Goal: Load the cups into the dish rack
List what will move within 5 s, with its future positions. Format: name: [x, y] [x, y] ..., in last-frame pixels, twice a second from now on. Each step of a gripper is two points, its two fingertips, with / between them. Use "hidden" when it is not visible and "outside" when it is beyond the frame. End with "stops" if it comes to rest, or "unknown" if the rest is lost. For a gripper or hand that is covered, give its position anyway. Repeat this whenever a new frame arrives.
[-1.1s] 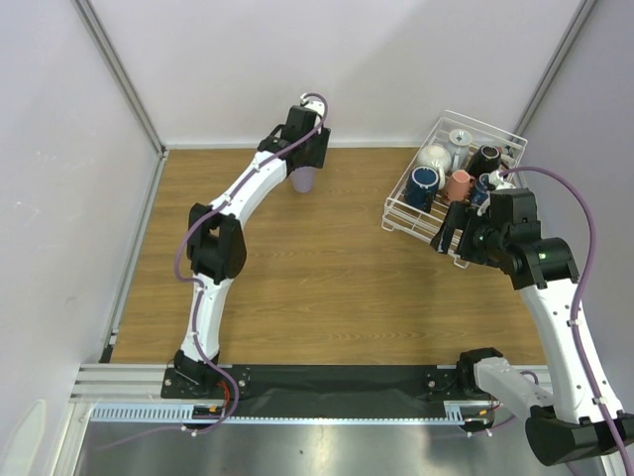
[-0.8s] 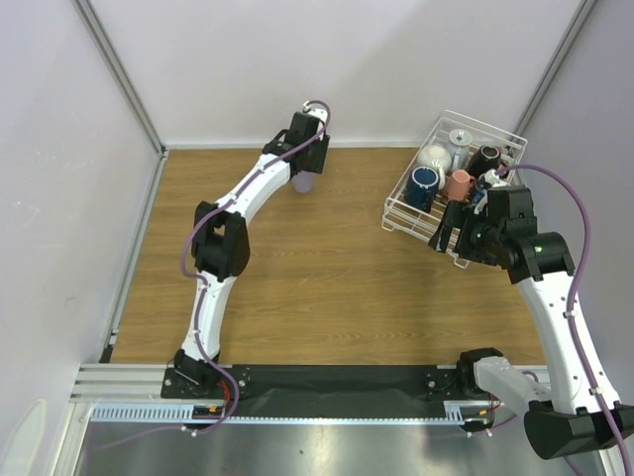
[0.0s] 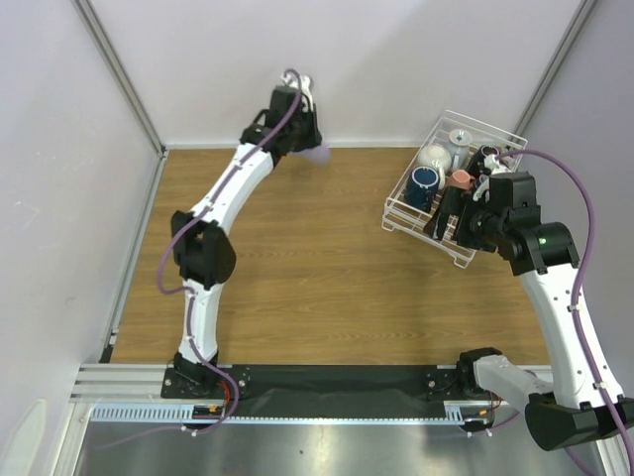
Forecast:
lavender plastic cup: [313, 153] [334, 148] [348, 169] [342, 193] [339, 193] [340, 197] [340, 197] [353, 187] [411, 186] [453, 196] [450, 206]
robot's left gripper: [320, 138]/[320, 138] [348, 114]/[348, 114] [338, 151]/[338, 151] [331, 180]/[331, 180] [322, 180]/[322, 180] [316, 177]/[316, 177] [321, 188]/[321, 188] [332, 197]/[310, 174] [295, 227]/[285, 196] [289, 235]/[281, 203] [290, 234]/[280, 202]
robot's right gripper: [426, 228]/[460, 236] [410, 215]/[443, 222] [401, 212]/[426, 218] [391, 198]/[408, 203] [372, 192]/[390, 196] [360, 185]/[379, 187] [340, 185]/[358, 187] [342, 182]/[355, 182] [414, 163]/[440, 170] [452, 181]/[477, 189] [447, 187]/[471, 193]

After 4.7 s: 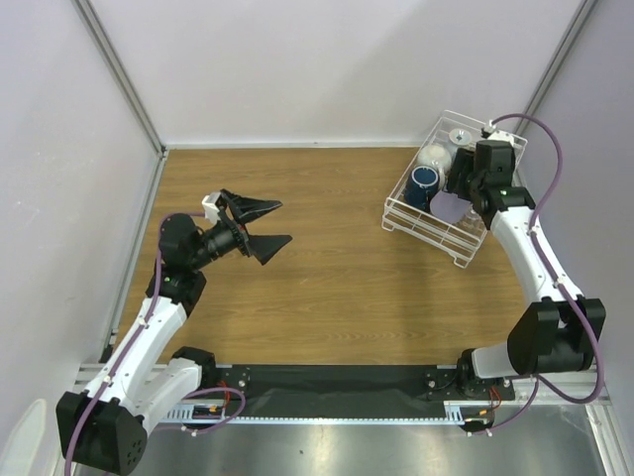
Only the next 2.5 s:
lavender plastic cup: [453, 202] [448, 209] [444, 217] stops
robot's right gripper: [450, 182]/[475, 189] [444, 189]/[468, 194] [438, 199]/[462, 203] [437, 199]/[462, 203] [437, 200]/[467, 205] [437, 189]/[472, 196]

